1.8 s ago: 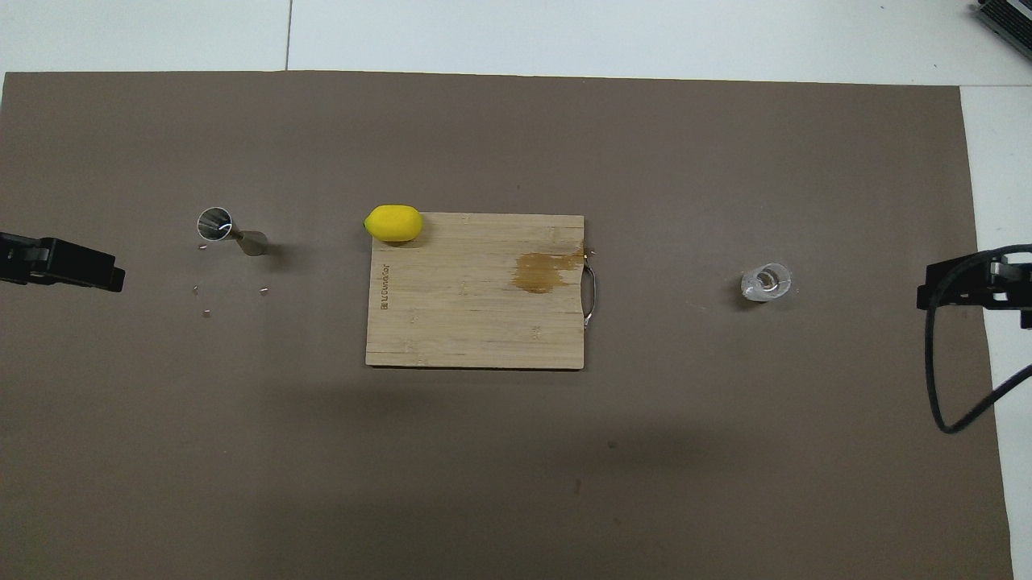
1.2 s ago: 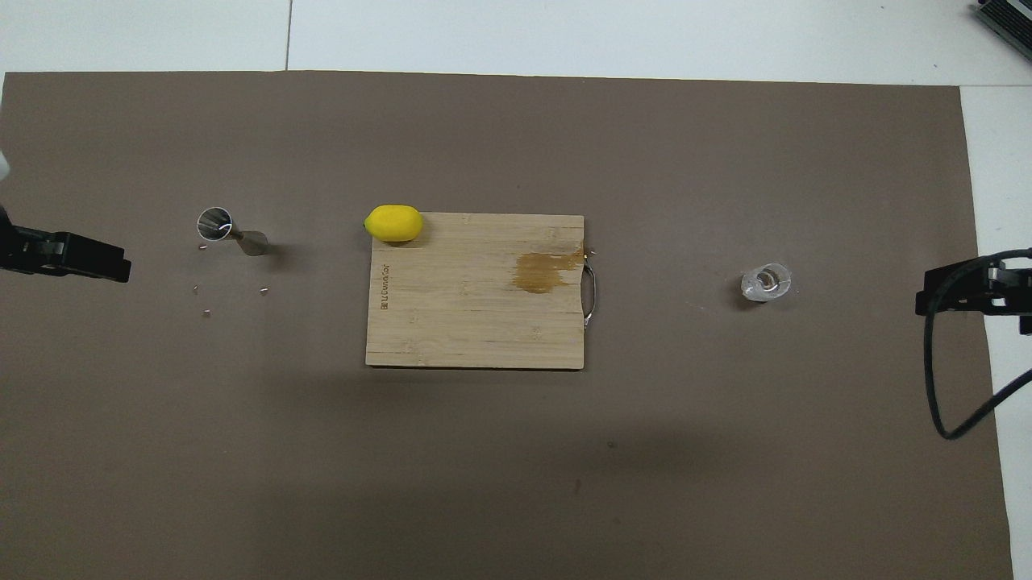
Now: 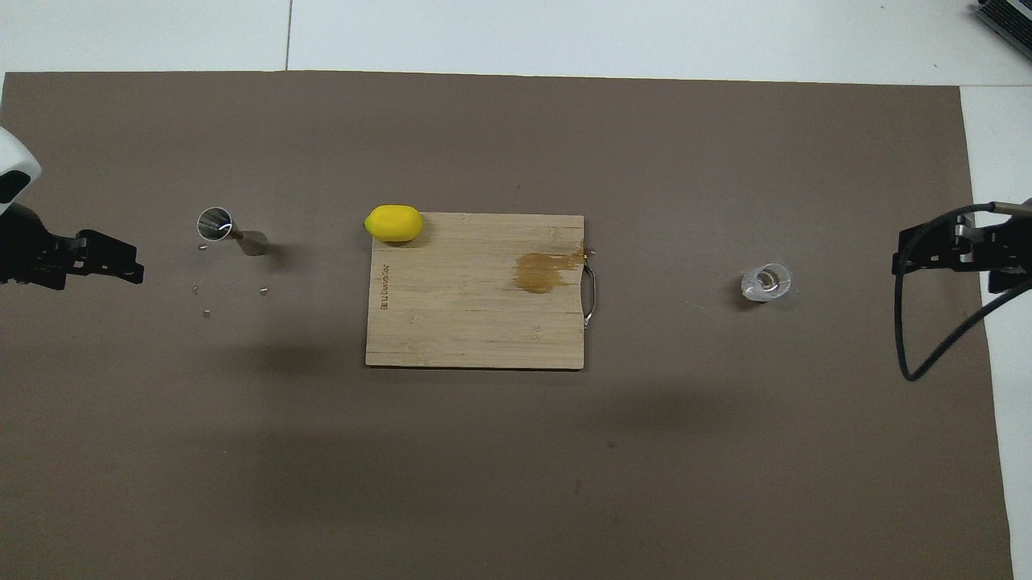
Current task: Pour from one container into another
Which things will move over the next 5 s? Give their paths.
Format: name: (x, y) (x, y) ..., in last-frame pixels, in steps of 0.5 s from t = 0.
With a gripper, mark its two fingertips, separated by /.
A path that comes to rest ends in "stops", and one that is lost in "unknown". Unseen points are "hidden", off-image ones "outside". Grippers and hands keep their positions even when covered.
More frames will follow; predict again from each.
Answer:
robot's left gripper: (132, 270)/(61, 283) (135, 259)/(82, 302) (151, 234)/(127, 296) (137, 196)/(144, 257) (169, 205)/(182, 260) (190, 194)/(203, 252) (201, 197)/(216, 251) (207, 202)/(219, 250) (209, 205)/(221, 251) stops

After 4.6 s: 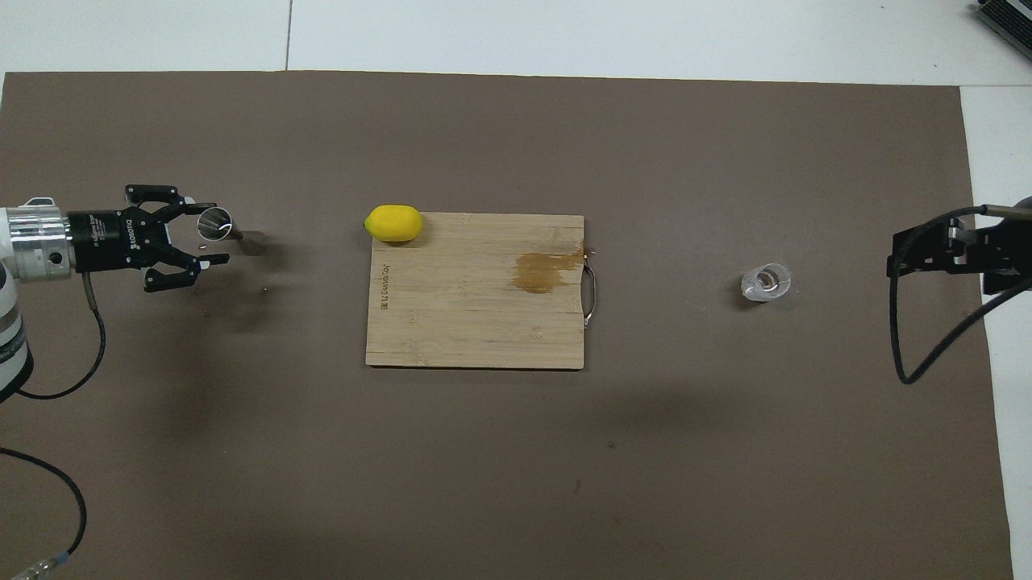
steel jigger: (231, 232) (231, 232) (232, 240) (234, 242) (234, 235) (244, 227) (304, 222) (406, 222) (483, 243) (530, 262) (548, 258)
robot's left gripper: (211, 208)/(223, 255) (214, 211)/(225, 253) (222, 222)/(229, 248) (223, 223)/(230, 249) (222, 219)/(229, 245) (230, 206)/(236, 233) (306, 192)/(314, 222) (390, 199)/(403, 228) (469, 221)/(485, 249) (526, 256)/(543, 284) (539, 239)/(556, 264)

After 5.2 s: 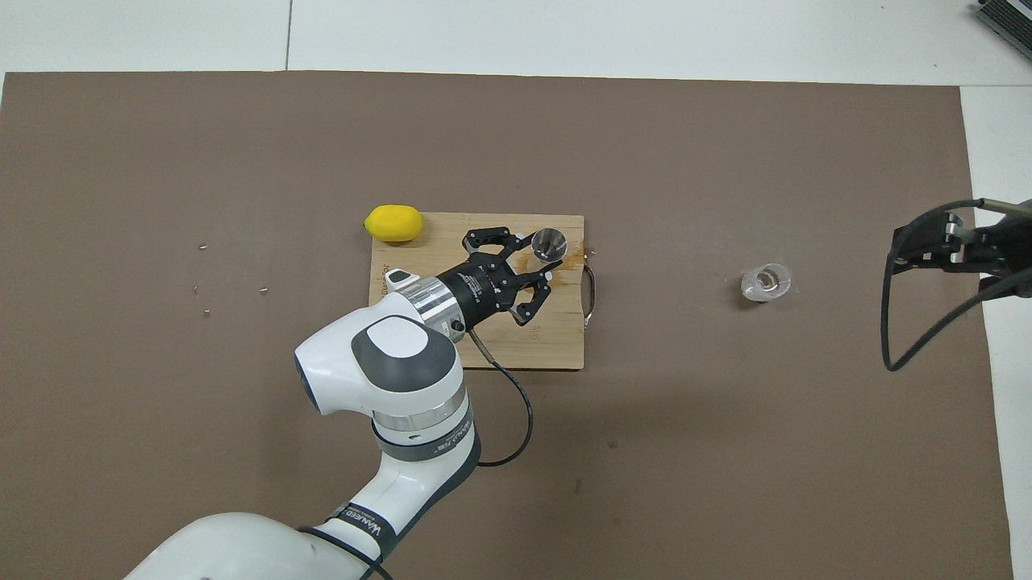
robot's left gripper: (538, 234)/(555, 258) (533, 236)/(551, 259) (527, 233)/(550, 262) (515, 225)/(552, 274) (511, 226)/(551, 280) (486, 201)/(519, 263) (438, 197)/(443, 267) (370, 202)/(343, 262) (329, 196)/(282, 242) (242, 226)/(175, 241) (156, 267)/(81, 263)
robot's right gripper: (981, 288)/(893, 265) (951, 275)/(870, 242) (905, 266)/(840, 221) (863, 275)/(820, 222) (835, 297)/(807, 241) (824, 313)/(804, 257) (811, 318)/(796, 265) (788, 312)/(776, 259) (773, 312)/(762, 259) (770, 315)/(759, 262) (763, 311)/(756, 258)

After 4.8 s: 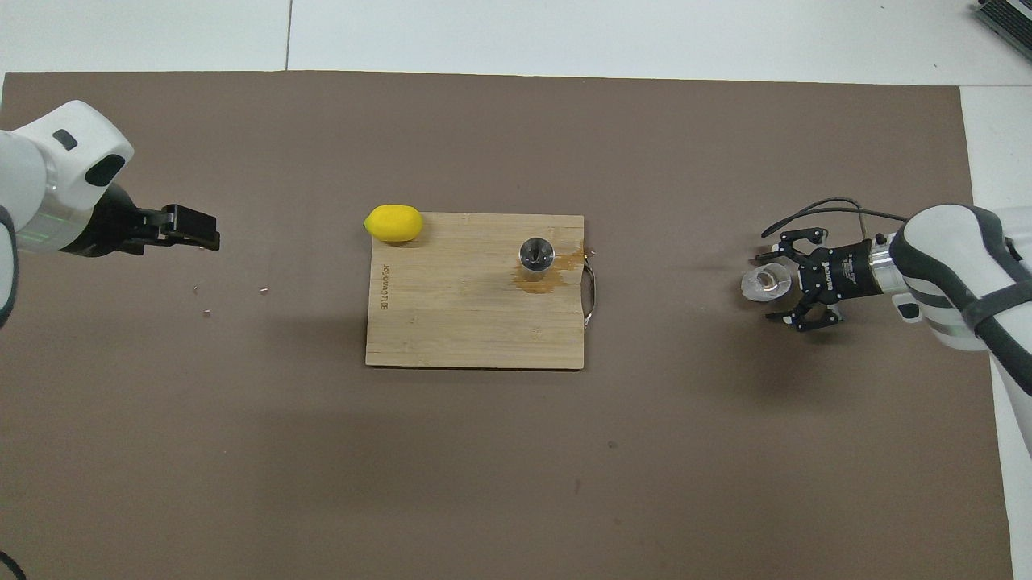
clear shot glass: (766, 284) (766, 284) (766, 284) (765, 282) (745, 267) (697, 243) (643, 235) (602, 240) (581, 243) (569, 247) (571, 248)
robot's left gripper: (196, 246)/(125, 248) (129, 282)/(44, 273) (128, 296)/(40, 292) (107, 298)/(18, 294) (94, 297)/(1, 293) (106, 305)/(16, 301) (97, 276)/(6, 273) stops
robot's right gripper: (765, 311)/(757, 258) (762, 311)/(756, 258) (755, 308)/(752, 258) (750, 298)/(748, 269) (733, 284)/(732, 254) (687, 264)/(686, 233) (638, 261)/(636, 229) (604, 263)/(600, 230) (588, 268)/(584, 236) stops

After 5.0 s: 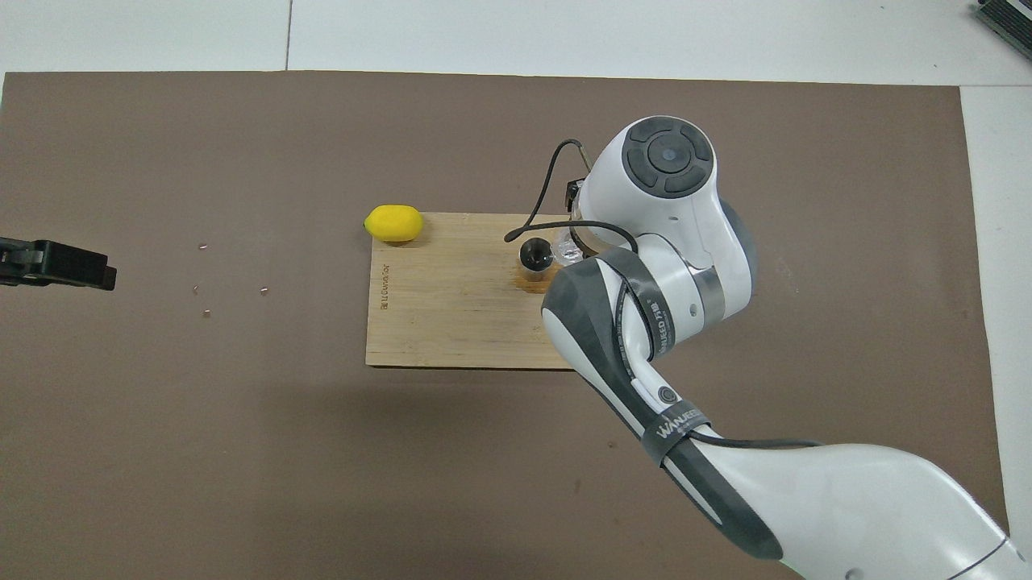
clear shot glass: (571, 248) (570, 249) (565, 251) (561, 253) (563, 253) hidden hidden (552, 251) (550, 248) (556, 239) (578, 227)
robot's right gripper: (587, 264)/(576, 232) (587, 260)/(575, 229) (587, 258)/(574, 227) (584, 258)/(570, 227) (586, 255)/(571, 225) (582, 257)/(566, 227) (579, 258)/(563, 228) (575, 255)/(560, 224) (569, 255)/(555, 224) (574, 249)/(562, 217) (576, 241)/(568, 207)

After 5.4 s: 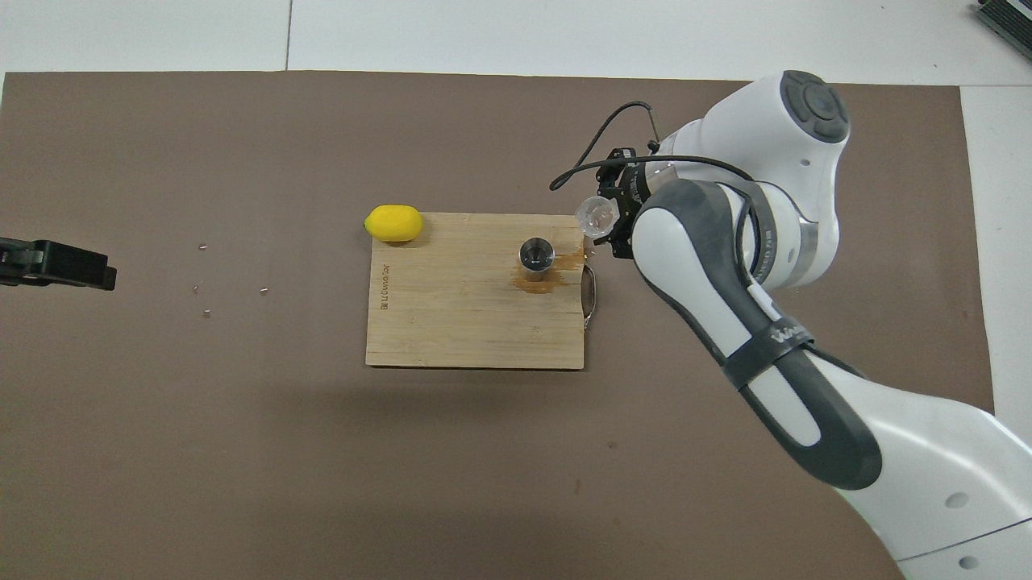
clear shot glass: (598, 217) (649, 228) (728, 269) (760, 285) stops
robot's right gripper: (611, 241)/(605, 209) (675, 268)/(669, 238) (721, 287)/(714, 258) (748, 302)/(741, 273) (787, 310)/(778, 256) (847, 321)/(821, 271) (842, 298)/(792, 268) (851, 276)/(784, 258) (954, 262)/(867, 241) (967, 270)/(875, 253) (947, 275)/(856, 260)

